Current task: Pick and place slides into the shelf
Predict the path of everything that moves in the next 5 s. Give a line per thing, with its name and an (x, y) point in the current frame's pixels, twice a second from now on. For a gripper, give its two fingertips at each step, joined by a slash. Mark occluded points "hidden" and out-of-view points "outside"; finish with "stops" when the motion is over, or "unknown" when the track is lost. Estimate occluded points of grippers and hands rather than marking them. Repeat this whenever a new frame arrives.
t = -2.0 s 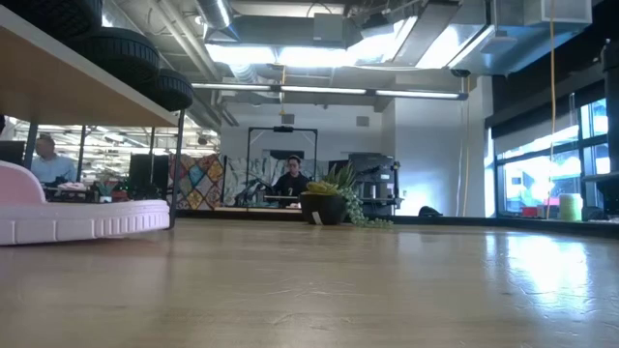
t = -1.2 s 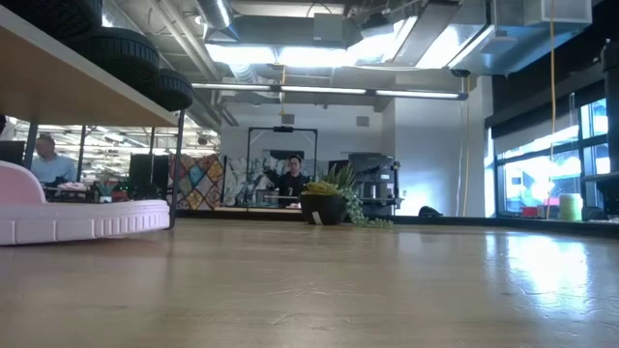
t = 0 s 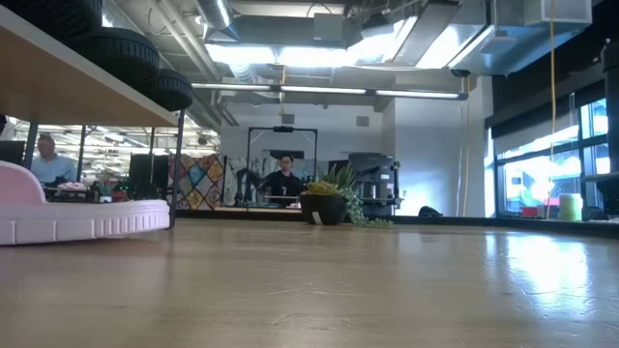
pink slide sandal: hidden hidden hidden hidden hidden hidden hidden hidden hidden (271, 73) (198, 81)
right gripper: outside outside outside outside outside outside outside outside outside (339, 19)/(353, 82) (225, 41)/(237, 118)

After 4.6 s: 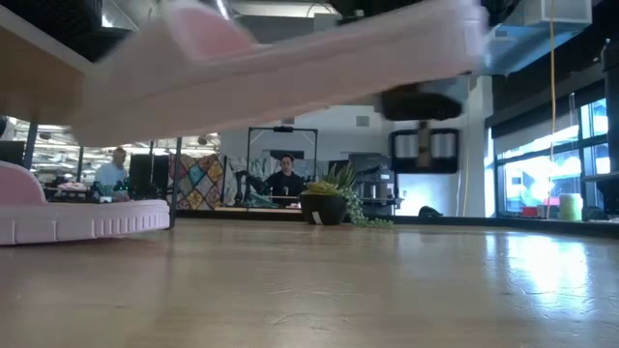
pink slide sandal: (271, 73) (180, 83) (83, 87) (41, 97) (42, 103) (40, 104) (40, 114) (49, 155) (54, 199) (60, 223) (63, 226)
right gripper: (339, 19)/(353, 82) (196, 47)/(208, 127) (58, 61)/(60, 147) (5, 54)/(0, 161) (4, 48)/(0, 173) (2, 46)/(0, 173) (3, 56)/(4, 179) (19, 107)/(27, 215) (28, 167)/(58, 244) (47, 203)/(91, 252) (62, 205)/(111, 239)

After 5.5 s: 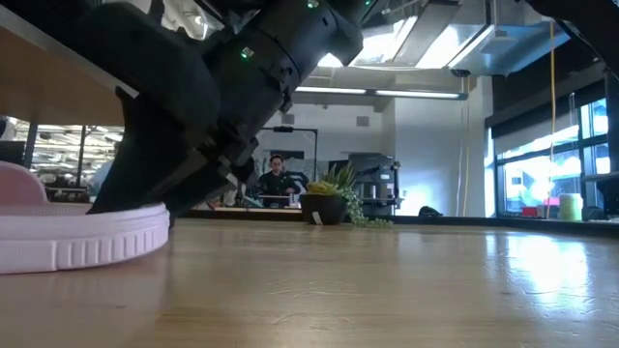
pink slide sandal: (72, 232) (73, 232) (73, 228) (69, 228) (65, 227) (62, 227) (46, 222) stops
right gripper: (85, 216)/(137, 232) (93, 217)/(141, 226) (166, 168)/(178, 175) (157, 187)/(169, 193) (147, 206)/(159, 211) (137, 224)/(150, 229) (77, 200)/(109, 206) (100, 134)/(132, 152) outside outside outside

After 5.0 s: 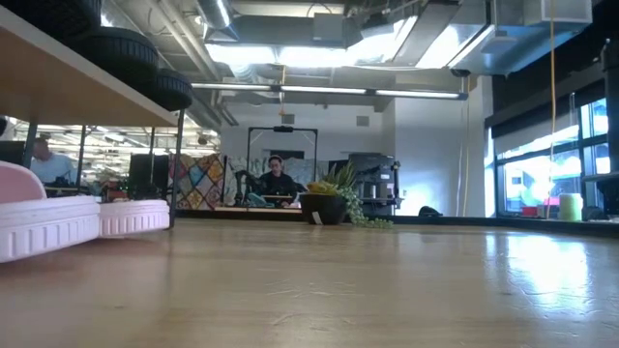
right gripper: outside outside (392, 0)/(408, 4) (436, 16)/(438, 32) (468, 34)/(459, 56) (476, 45)/(465, 67) stops
left gripper: outside outside (124, 0)/(129, 5) (144, 16)/(146, 30) (160, 30)/(161, 49) (169, 47)/(171, 68) (173, 63)/(171, 81) (173, 58)/(170, 77) outside outside outside

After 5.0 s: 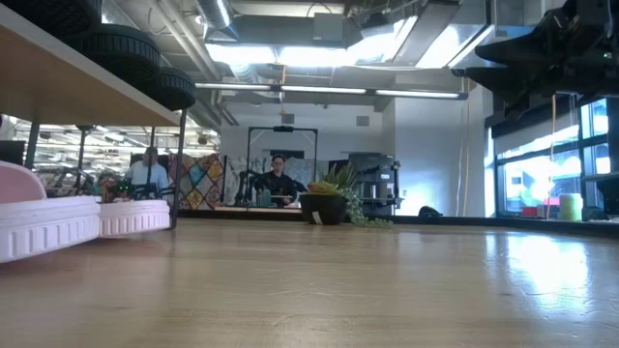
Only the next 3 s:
right gripper: (475, 50)/(464, 72) (478, 52)/(472, 69) (480, 56)/(478, 70) (476, 71)/(477, 82) (472, 85)/(475, 94) (470, 90)/(476, 99) (470, 91)/(476, 100)

